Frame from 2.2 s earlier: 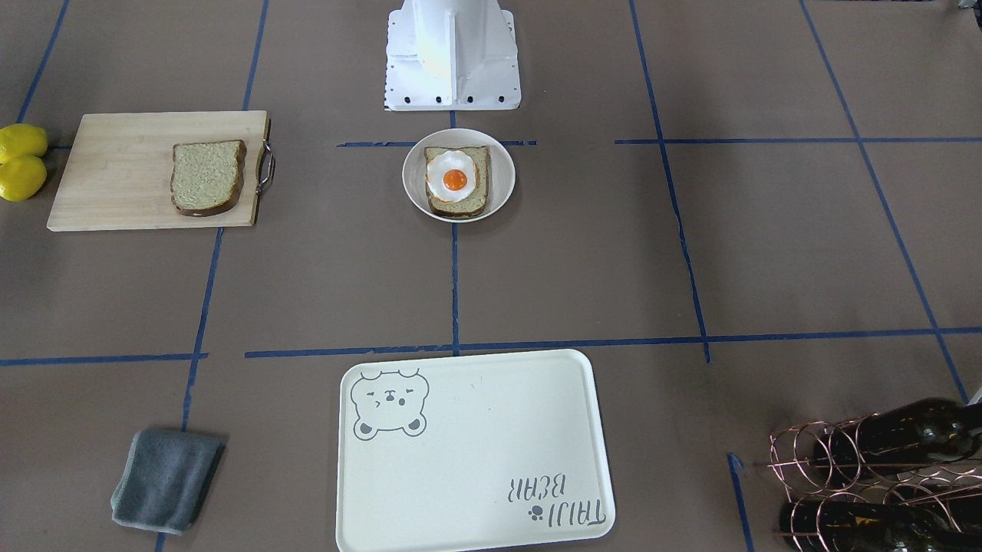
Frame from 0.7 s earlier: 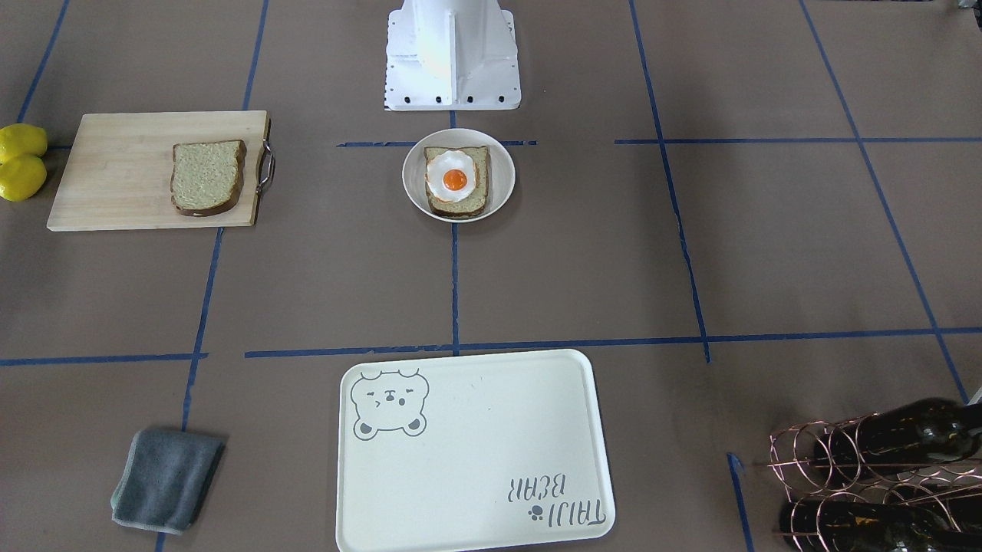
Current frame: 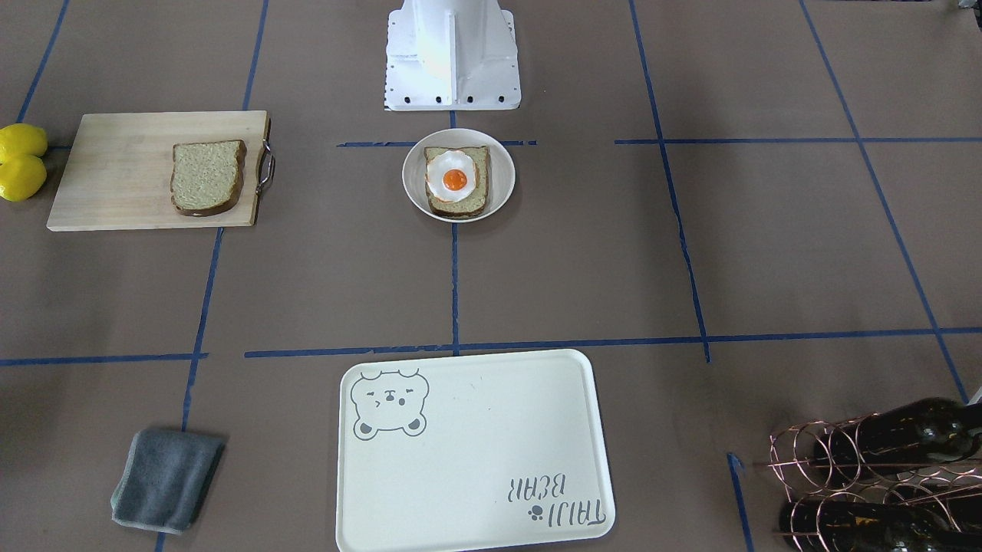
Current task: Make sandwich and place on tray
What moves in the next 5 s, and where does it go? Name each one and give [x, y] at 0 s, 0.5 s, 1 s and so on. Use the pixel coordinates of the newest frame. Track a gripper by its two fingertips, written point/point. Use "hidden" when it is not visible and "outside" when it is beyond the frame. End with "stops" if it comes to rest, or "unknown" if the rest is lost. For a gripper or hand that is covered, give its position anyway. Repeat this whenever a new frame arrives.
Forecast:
plain bread slice: [207, 176] [207, 176] [207, 176] [207, 176] [207, 176] [207, 176] [207, 176] [207, 176] [207, 176] [222, 175] [244, 172]
robot's right gripper: outside [63, 194]/[5, 215] [139, 209]/[91, 225] [169, 199]/[140, 210] [181, 185]/[156, 195] [180, 184]/[158, 193] [184, 185]/[163, 193] [187, 186]/[168, 193] [187, 187]/[172, 193] [179, 191]/[177, 191] [190, 177]/[188, 178]

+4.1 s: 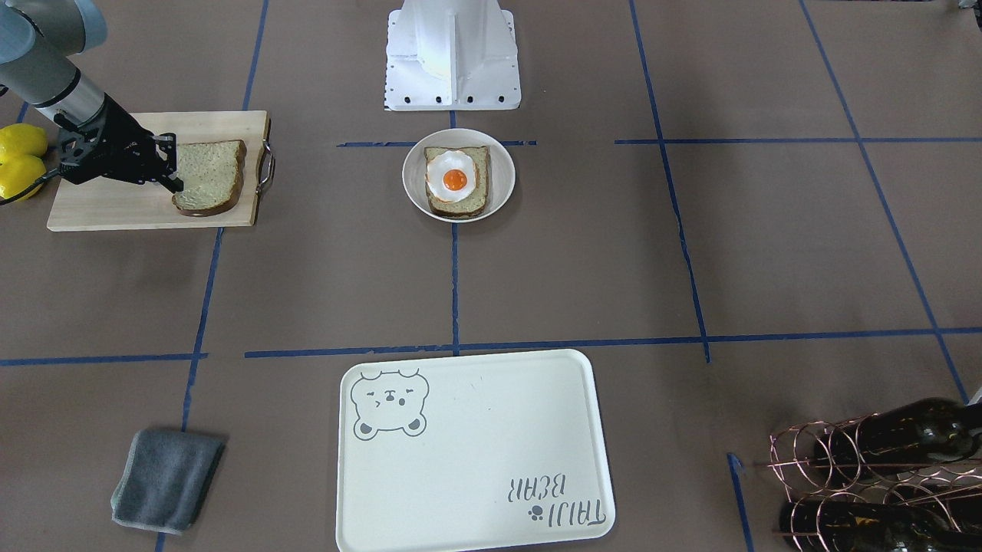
plain bread slice: [207, 176] [228, 174] [249, 172] [291, 170] [388, 166] [434, 161] [457, 160] [457, 165] stops
robot's right gripper: [181, 190]/[179, 190] [180, 188]/[178, 189] [196, 174]/[195, 175] [256, 180]/[255, 181] [368, 169]/[366, 170] [430, 155]/[429, 156] [431, 164]/[429, 165] [431, 170]/[429, 171] [435, 171]/[421, 177] [437, 170]/[390, 187] [373, 212]/[319, 228]

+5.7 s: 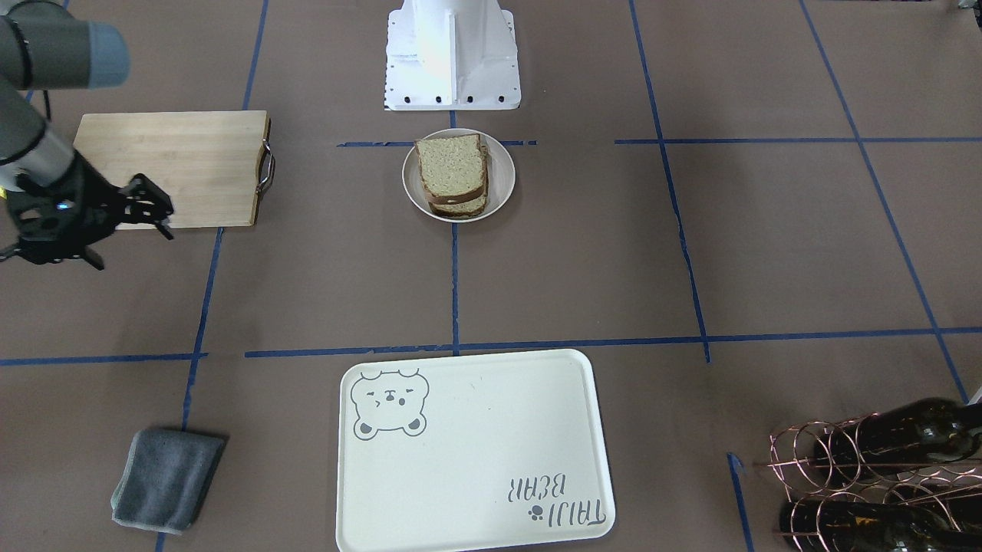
robot's left gripper: outside outside [940, 225]/[880, 197] [765, 215]/[718, 192] [624, 193]/[580, 180] [564, 179]/[529, 171] [534, 181]/[509, 175] [517, 178]/[494, 172] [512, 180]/[496, 176] stops
robot's right gripper: [173, 237]/[110, 264] outside outside outside outside stops

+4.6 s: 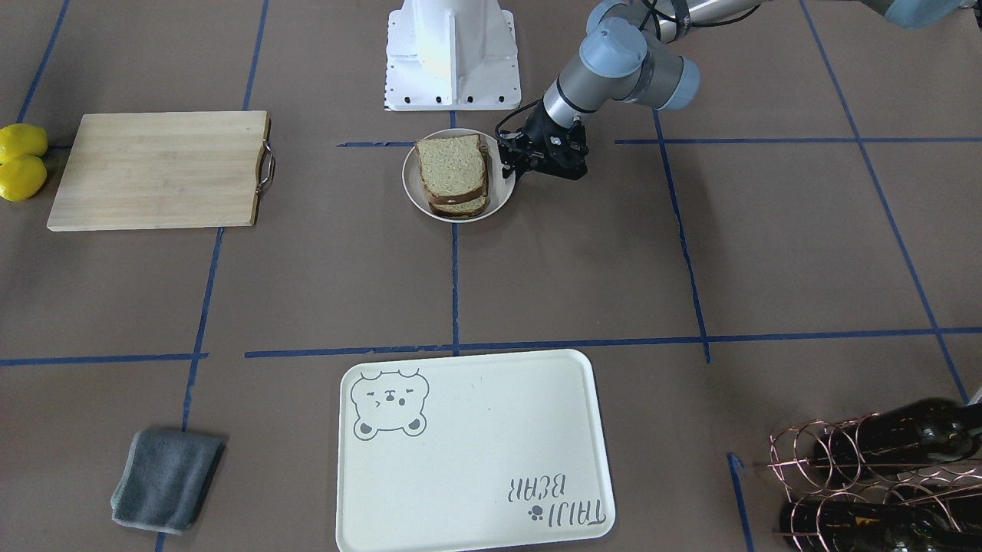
plain bread slice: [453, 169] [450, 165] [449, 165] [466, 200] [459, 290] [456, 367] [460, 406] [463, 434] stops
white round plate: [457, 175] [456, 173] [457, 174] [475, 207] [469, 295] [467, 369] [472, 408] [476, 434] stops
bread slice with fried egg: [457, 179] [455, 178] [454, 179] [472, 215] [467, 302] [465, 375] [470, 413] [473, 439] stops
robot's left gripper: [510, 181]/[500, 179] [505, 177]/[503, 176] [508, 178]/[506, 177] [532, 210]/[530, 210] [535, 293]/[533, 293] [531, 369]/[528, 369] [535, 411]/[533, 411] [543, 426]/[540, 426] [558, 428]/[515, 428] [553, 408]/[493, 400] [612, 321]/[552, 304]

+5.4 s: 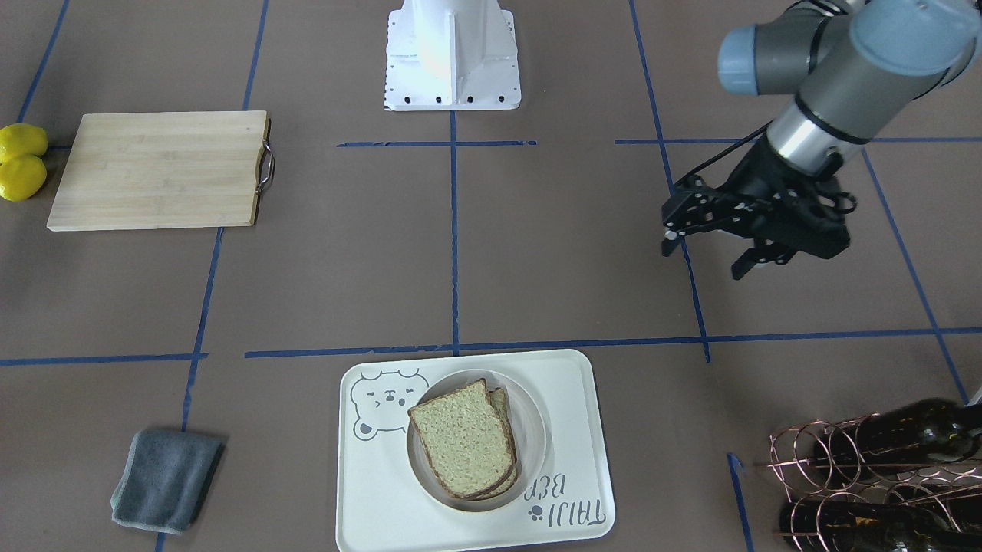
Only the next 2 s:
robot's left gripper: [726, 277]/[662, 255] [917, 240]/[846, 219] outside/[970, 174] outside outside

